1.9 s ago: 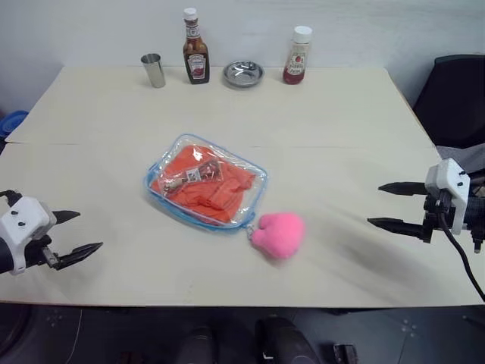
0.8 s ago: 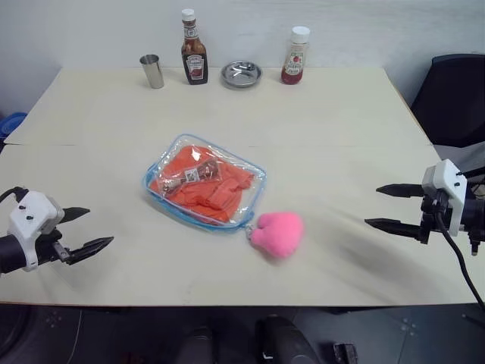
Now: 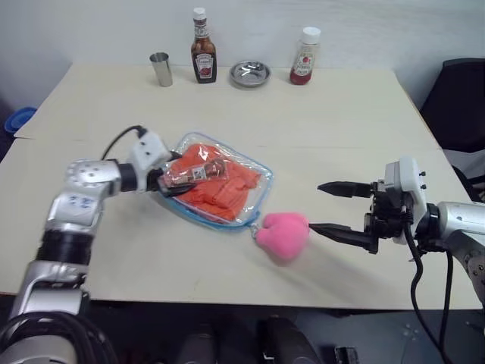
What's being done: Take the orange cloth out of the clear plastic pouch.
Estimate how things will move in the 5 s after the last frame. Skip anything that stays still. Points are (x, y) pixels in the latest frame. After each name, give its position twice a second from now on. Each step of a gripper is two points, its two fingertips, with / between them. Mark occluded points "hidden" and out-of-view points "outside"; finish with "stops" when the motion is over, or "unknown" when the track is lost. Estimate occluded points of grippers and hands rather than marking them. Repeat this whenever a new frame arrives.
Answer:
clear plastic pouch with blue trim: (214, 182) (214, 182) (210, 182) (217, 180) (214, 180) (214, 180) (214, 179) (221, 184) (229, 185) stops
orange cloth: (212, 182) (212, 182) (206, 182) (213, 181) (210, 181) (210, 180) (210, 180) (216, 184) (224, 184) stops
pink plush keychain: (283, 235) (283, 235) (280, 234) (286, 234) (285, 235) (284, 234) (284, 233) (288, 234) (296, 231) (293, 232) (288, 236)
brown item in clear wrapper: (198, 174) (203, 170) (162, 128) (38, 190) (51, 193) hidden hidden (55, 192) stops
left gripper: (183, 155)/(196, 185) (198, 175)/(202, 180) (161, 140)/(163, 144) (45, 198)/(50, 201) (39, 178)/(66, 187) (82, 178)/(104, 187) (138, 183)/(146, 190) (184, 199)/(184, 204) (202, 209)/(202, 216) (194, 210)/(197, 225) (200, 209)/(203, 226)
right gripper: (317, 187)/(308, 225) (311, 190)/(302, 228) (296, 191)/(289, 231) (282, 193)/(280, 234) (285, 193)/(283, 234) (288, 193)/(284, 234) (291, 194)/(286, 235) (294, 196)/(287, 237) (307, 208)/(298, 246) (315, 219)/(304, 251) (305, 233)/(295, 260)

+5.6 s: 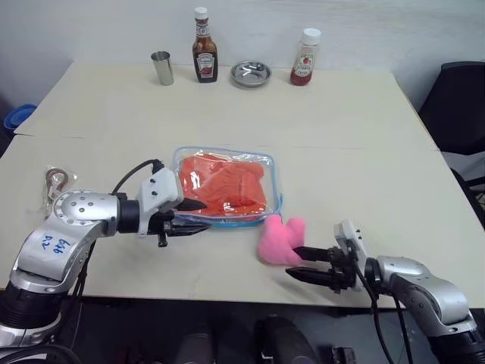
clear plastic pouch with blue trim: (227, 187) (231, 186) (233, 186) (236, 186) (232, 187) (228, 188) (225, 187) (224, 187) (233, 184) (247, 190) (248, 201)
orange cloth: (222, 185) (227, 185) (229, 184) (232, 184) (228, 185) (224, 186) (222, 185) (221, 185) (229, 184) (241, 188) (242, 197)
pink plush keychain: (281, 241) (292, 238) (302, 231) (303, 232) (293, 235) (283, 238) (275, 244) (273, 244) (235, 235) (169, 233) (152, 229)
brown item in clear wrapper: (55, 193) (61, 191) (65, 190) (67, 187) (63, 189) (59, 192) (57, 194) stops
left gripper: (207, 206)/(211, 226) (230, 206)/(231, 226) (276, 211)/(270, 231) (286, 224)/(275, 241) (281, 232)/(273, 245) (276, 240)/(272, 249) (270, 252)/(266, 258) (268, 252)/(265, 258) (219, 234)/(218, 239) (146, 228)/(148, 234) (128, 225)/(131, 231)
right gripper: (292, 249)/(285, 271) (308, 246)/(302, 279) (327, 234)/(323, 273) (330, 213)/(319, 251) (325, 196)/(314, 233) (321, 179)/(308, 215) (285, 196)/(283, 220) (274, 208)/(276, 215) (282, 209)/(284, 213) (297, 213)/(300, 217) (302, 221)/(305, 224)

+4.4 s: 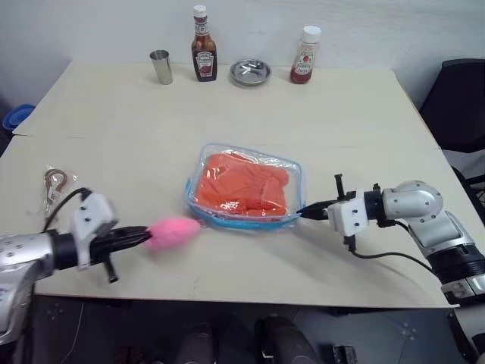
clear plastic pouch with blue trim: (246, 187) (248, 199) (249, 201) (249, 201) (249, 201) (249, 201) (252, 198) (256, 195) (259, 192) stops
orange cloth: (241, 187) (242, 195) (244, 198) (245, 199) (245, 199) (245, 199) (247, 198) (250, 196) (252, 195) (252, 195) (249, 190)
pink plush keychain: (173, 234) (156, 230) (151, 223) (155, 220) (156, 219) (155, 218) (166, 221) (179, 226) (189, 230) (191, 230) (196, 231)
left gripper: (150, 228)/(151, 235) (132, 226)/(134, 231) (115, 220)/(128, 229) (152, 180)/(167, 202) (186, 188)/(192, 214) (215, 211)/(211, 239) (221, 215)/(220, 231) (229, 213)/(230, 223) (237, 212)/(239, 217) (240, 212)/(242, 217) (242, 207)/(245, 212)
right gripper: (296, 212)/(299, 215) (301, 219)/(304, 223) (305, 206)/(306, 238) (308, 199)/(305, 239) (306, 206)/(303, 247) (304, 216)/(301, 257) (293, 214)/(290, 249) (280, 210)/(276, 239) (269, 205)/(263, 229) (258, 199)/(254, 225) (253, 209)/(252, 215)

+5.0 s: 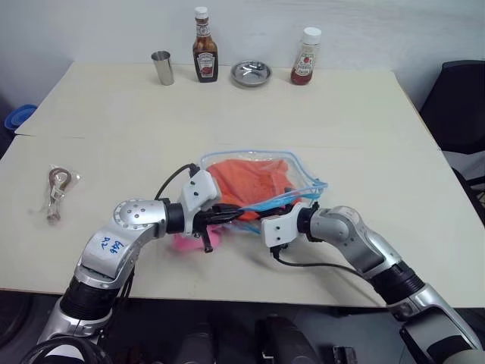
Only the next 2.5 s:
clear plastic pouch with blue trim: (259, 190) (247, 179) (235, 169) (228, 181) (237, 207) (238, 211)
orange cloth: (249, 190) (275, 214) (300, 237) (341, 223) (353, 207) (354, 207)
pink plush keychain: (196, 231) (196, 227) (195, 223) (200, 244) (199, 270) (200, 274)
left gripper: (242, 207)/(245, 212) (225, 197)/(228, 201) (209, 186)/(211, 190) (201, 210)/(202, 214) (203, 233)/(203, 239) (173, 197)/(180, 221)
right gripper: (253, 209)/(252, 215) (286, 234)/(286, 239) (320, 258)/(320, 262) (357, 243)/(357, 248) (358, 228)/(356, 237) (391, 217)/(382, 246)

